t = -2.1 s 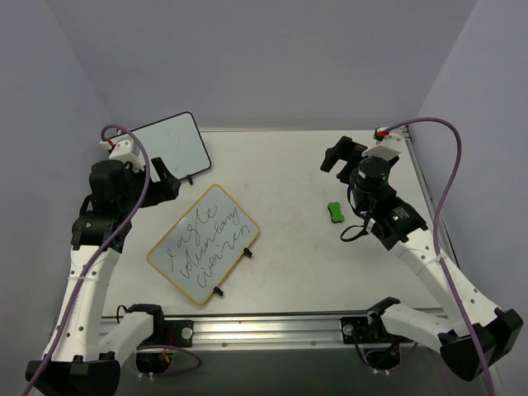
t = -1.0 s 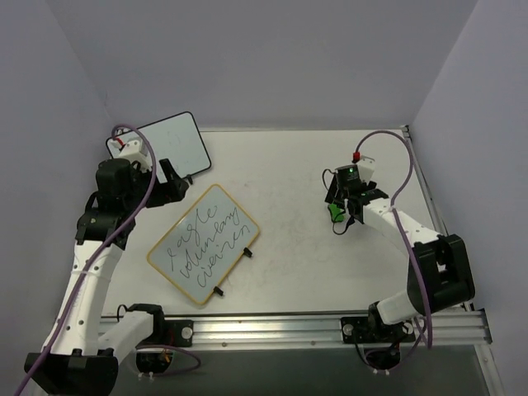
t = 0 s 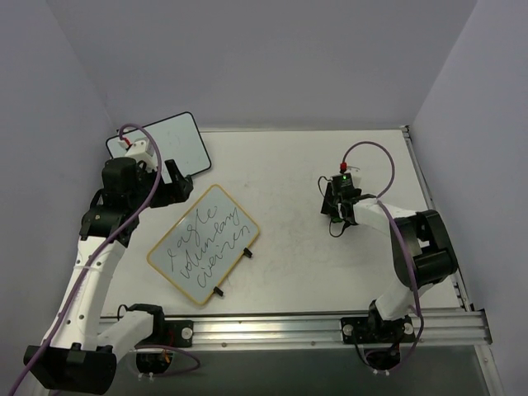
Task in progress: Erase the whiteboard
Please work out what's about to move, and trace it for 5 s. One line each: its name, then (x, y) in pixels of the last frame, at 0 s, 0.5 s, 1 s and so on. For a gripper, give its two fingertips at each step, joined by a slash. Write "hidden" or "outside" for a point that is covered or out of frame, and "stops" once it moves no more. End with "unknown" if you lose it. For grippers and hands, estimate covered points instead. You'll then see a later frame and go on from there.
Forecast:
green eraser: (336, 212) (332, 212) (327, 213) (292, 206) (237, 203) (219, 204) (222, 203) (214, 208) (207, 214) (215, 210) (218, 208)
robot's left gripper: (165, 190)/(192, 186) (165, 190)/(192, 186) (159, 193)/(186, 186) (154, 211)/(176, 200) (163, 220)/(172, 213) (166, 218)/(172, 214) (171, 214)/(174, 212) (173, 213)/(176, 211) stops
robot's right gripper: (326, 209)/(339, 212) (326, 210)/(333, 211) (324, 210)/(328, 211) (288, 206)/(293, 206) (224, 205)/(229, 203) (212, 206)/(218, 204) (220, 204)/(225, 203) (211, 211)/(216, 209) (202, 218)/(207, 215) (216, 210)/(221, 209) (218, 210)/(224, 209)

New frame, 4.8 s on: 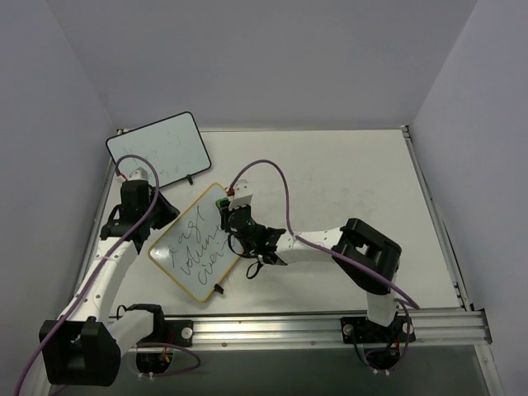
green eraser: (224, 206) (208, 212) (199, 216) (204, 211) (206, 209) (193, 227) (191, 233) (204, 222) (189, 234) (175, 250) (170, 257)
robot's right gripper: (221, 209)/(226, 207) (208, 212)/(213, 210) (194, 220)/(199, 218) (201, 211)/(207, 209) (205, 209)/(210, 207) (189, 231)/(194, 228) (188, 236)/(193, 233) (203, 223)/(208, 221) (186, 237)/(191, 234) (171, 258)/(175, 254) (165, 266)/(169, 261)

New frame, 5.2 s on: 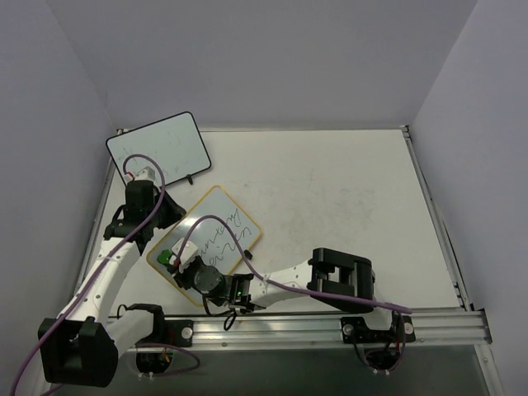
green eraser: (168, 260) (175, 250) (179, 243) (171, 260) (165, 271) (165, 272) (173, 262) (190, 246) (202, 237) (197, 246) (178, 272)
robot's right gripper: (166, 263)/(170, 259) (177, 244)/(182, 240) (177, 246)/(182, 242) (169, 265)/(174, 261) (164, 277)/(168, 272) (165, 275)/(169, 270) (172, 264)/(177, 260) (190, 247)/(195, 244) (205, 236)/(210, 234) (192, 250)/(197, 247) (178, 273)/(182, 268)

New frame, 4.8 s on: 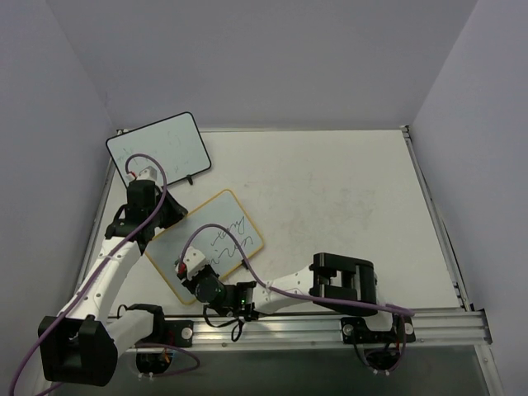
green eraser: (182, 269) (169, 280) (170, 279) (184, 267) (201, 247) (204, 244) (186, 271) (179, 280) (184, 275) (190, 270) (198, 261)
robot's right gripper: (182, 269)/(186, 265) (170, 280)/(174, 275) (170, 280)/(174, 275) (184, 269)/(188, 265) (203, 247)/(207, 244) (201, 249)/(206, 247) (185, 275)/(189, 271) (179, 283)/(183, 279) (181, 281)/(185, 277) (188, 274)/(193, 270) (199, 261)/(203, 258)

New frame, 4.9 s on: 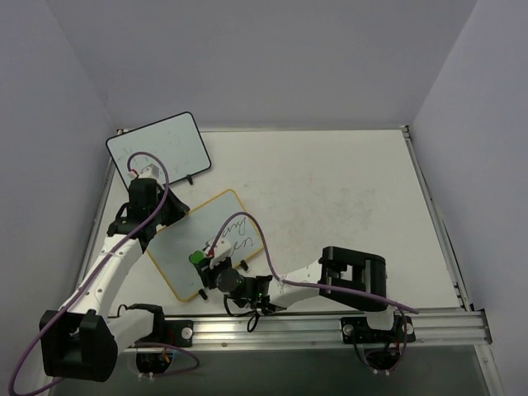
green eraser: (199, 261) (194, 264) (188, 267) (181, 278) (180, 280) (193, 268) (209, 247) (229, 226) (245, 224) (240, 228) hidden
robot's right gripper: (197, 263)/(201, 260) (206, 252)/(211, 250) (189, 268)/(194, 264) (180, 281)/(184, 277) (180, 282)/(184, 278) (192, 273)/(196, 269) (207, 249)/(212, 247) (224, 230)/(229, 229) (247, 226)/(253, 225) (244, 231)/(249, 230) (233, 223)/(238, 222)

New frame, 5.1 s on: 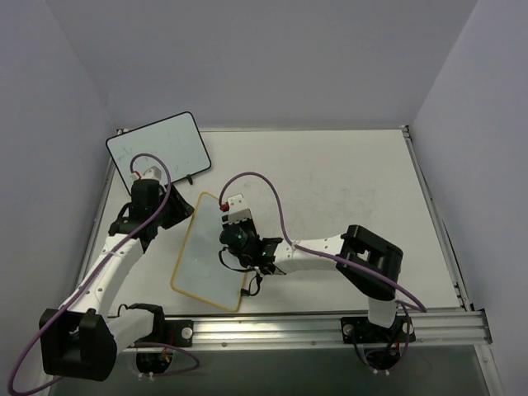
green eraser: hidden hidden (236, 209) (237, 206) (234, 215) (231, 218) (227, 214) (223, 210) stops
robot's left gripper: (182, 215)/(194, 209) (179, 206)/(193, 198) (187, 208)/(199, 201) (193, 212)/(202, 208) (197, 210)/(200, 209) stops
robot's right gripper: (233, 224)/(237, 222) (232, 225)/(237, 223) (239, 204)/(244, 202) (234, 208)/(239, 207) (232, 219)/(236, 217) (227, 220)/(232, 219) (226, 217)/(230, 216) (219, 213)/(224, 212) stops

